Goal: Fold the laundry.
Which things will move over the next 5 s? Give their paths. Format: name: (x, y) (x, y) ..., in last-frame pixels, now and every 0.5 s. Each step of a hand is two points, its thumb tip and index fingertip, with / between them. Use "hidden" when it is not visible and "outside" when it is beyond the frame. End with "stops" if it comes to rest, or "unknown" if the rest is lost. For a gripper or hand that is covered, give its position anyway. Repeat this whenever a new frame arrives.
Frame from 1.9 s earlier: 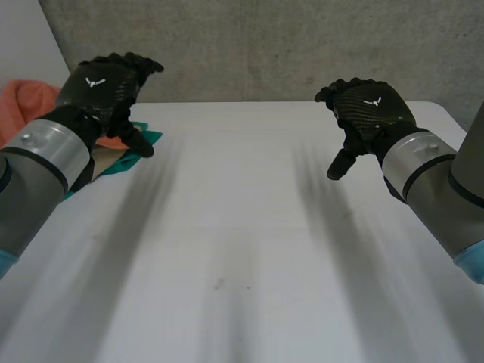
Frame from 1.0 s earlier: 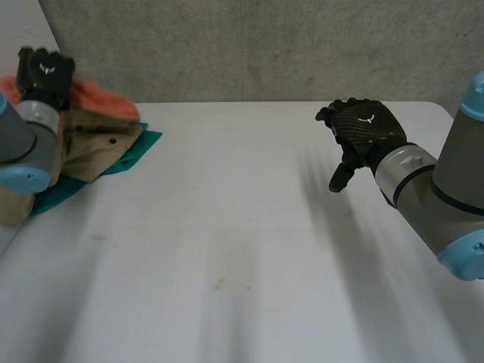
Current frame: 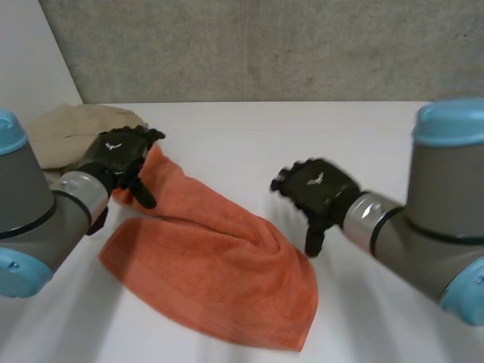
orange towel: (216, 261) (217, 256) (275, 224) (314, 205) (312, 200) (305, 187) (295, 172) (278, 174) (232, 175) (206, 89) (259, 184)
left robot hand: (151, 205)/(163, 136) (142, 207)/(155, 137) (136, 200)/(148, 130) (144, 197)/(159, 130) (147, 199)/(164, 134) (162, 200)/(178, 137) (184, 196)/(196, 146) (171, 166)/(176, 148) (124, 95)/(128, 75) (123, 65)/(126, 42) (160, 178)/(170, 152)
right robot hand: (312, 253)/(274, 188) (306, 243)/(281, 205) (340, 185)/(319, 156) (322, 196)/(307, 147) (289, 209)/(278, 167) (294, 151)/(281, 119) (307, 85)/(296, 46) (327, 74)/(322, 35) (376, 119)/(356, 100) (376, 78)/(354, 50) (382, 240)/(337, 191)

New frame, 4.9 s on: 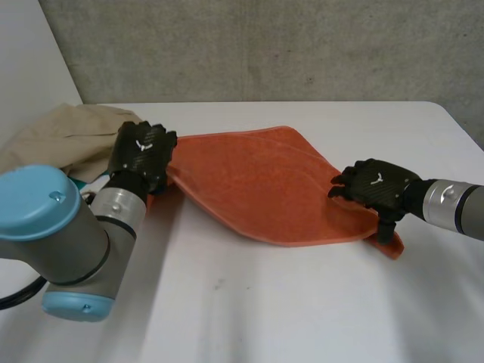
orange towel: (261, 185) (253, 178) (247, 168) (244, 163) (272, 203) (268, 110) (266, 151) (264, 177) stops
left robot hand: (162, 188)/(172, 163) (154, 137)/(163, 108) (150, 101)/(157, 74) (149, 101)/(156, 74) (128, 184)/(138, 161) (126, 30)/(129, 8) (144, 144)/(150, 119) (151, 222)/(158, 191) (141, 245)/(145, 202) (149, 237)/(150, 202) (157, 229)/(154, 202)
right robot hand: (383, 240)/(330, 194) (377, 237)/(362, 177) (372, 259)/(356, 200) (386, 228)/(378, 210) (463, 153)/(450, 139) (442, 18)/(433, 2) (415, 147)/(402, 130) (408, 220)/(394, 204) (431, 211)/(420, 197) (433, 211)/(423, 197) (435, 212)/(425, 198)

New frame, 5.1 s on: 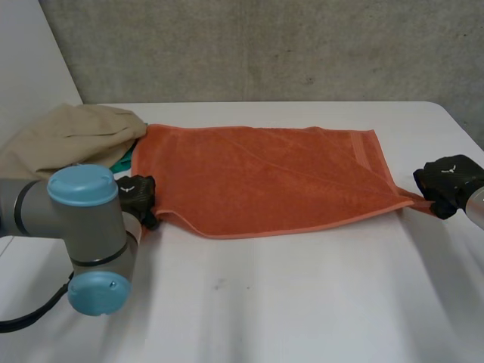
orange towel: (262, 178) (284, 204) (296, 229) (286, 199) (285, 203) (284, 208) (284, 208) (284, 208) (284, 206) (287, 210) (291, 213)
left robot hand: (154, 226)/(153, 208) (123, 261)/(137, 240) (149, 216)/(163, 197) (168, 173)/(175, 156) (164, 191)/(172, 147) (161, 208)/(169, 138) (159, 209)/(167, 138) (160, 212)/(168, 141) (160, 215)/(169, 144) (169, 205)/(179, 133) (179, 195)/(189, 121)
right robot hand: (436, 210)/(426, 197) (479, 244)/(463, 229) (451, 207)/(436, 193) (414, 154)/(405, 141) (425, 197)/(410, 169) (436, 239)/(414, 197) outside (441, 227)/(417, 181) (442, 214)/(433, 199) (400, 214)/(383, 184) (358, 215)/(334, 169)

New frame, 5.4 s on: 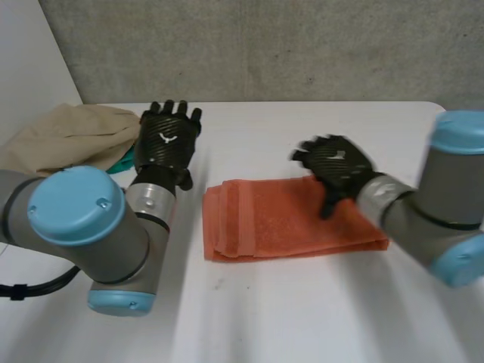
orange towel: (293, 216) (282, 218) (255, 223) (243, 225) (243, 225) (242, 225) (236, 224) (329, 183) (408, 154) (430, 158) (452, 161)
left robot hand: (187, 187)/(197, 111) (195, 186)/(206, 108) (195, 183)/(204, 105) (206, 184)/(224, 103) (217, 183)/(253, 97) (226, 185)/(275, 95) (226, 195)/(271, 110) (226, 199)/(270, 116) (211, 188)/(249, 105) (172, 154)/(196, 72) (133, 119)/(143, 38)
right robot hand: (325, 215)/(294, 157) (343, 222)/(320, 182) (303, 204)/(281, 151) (291, 220)/(275, 156) (296, 246)/(286, 182) (296, 262)/(291, 204) (274, 242)/(271, 204) (360, 192)/(365, 160) (423, 151)/(430, 115) (412, 135)/(409, 86) (402, 120)/(387, 56)

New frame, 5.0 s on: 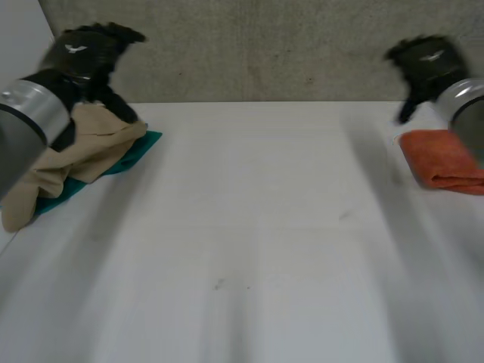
khaki shorts: (64, 155) (129, 176) (193, 196) (232, 225) (238, 231) (236, 196) (233, 153) (231, 135) (232, 155) (232, 175) (233, 188)
left robot hand: (133, 119)/(143, 38) (184, 155)/(198, 96) (236, 190)/(253, 155) (186, 237)/(197, 186) (179, 257)/(190, 209) (165, 194)/(174, 157) (144, 110)/(150, 85) (133, 83)/(137, 63) (135, 141)/(141, 117) (138, 198)/(144, 170) (148, 233)/(155, 201)
right robot hand: (402, 120)/(387, 56) (385, 156)/(368, 93) (369, 192)/(348, 131) (367, 238)/(337, 179) (344, 267)/(319, 205) (341, 207)/(318, 155) (344, 126)/(323, 88) (345, 97)/(325, 64) (342, 145)/(323, 107) (340, 193)/(322, 149) (337, 223)/(320, 176)

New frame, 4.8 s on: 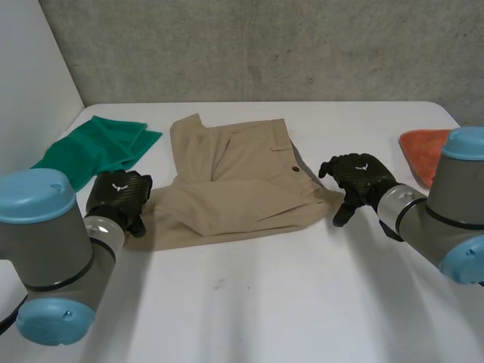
khaki shorts: (233, 188) (232, 185) (228, 173) (223, 155) (242, 107) (261, 59) (256, 123) (246, 214) (242, 251) stops
left robot hand: (140, 232)/(146, 203) (154, 225)/(161, 194) (142, 185)/(148, 164) (129, 153)/(134, 132) (121, 93)/(125, 72) (113, 32)/(115, 12) (127, 103)/(138, 62) (147, 207)/(170, 139) (183, 214)/(211, 157) (214, 178)/(235, 149) (217, 175)/(229, 157)
right robot hand: (338, 222)/(321, 175) (335, 222)/(317, 178) (329, 212)/(313, 175) (327, 165)/(317, 149) (346, 92)/(335, 81) (364, 18)/(352, 14) (371, 106)/(355, 97) (375, 233)/(355, 218) (375, 290)/(351, 272) (375, 299)/(348, 280) (377, 305)/(349, 284)

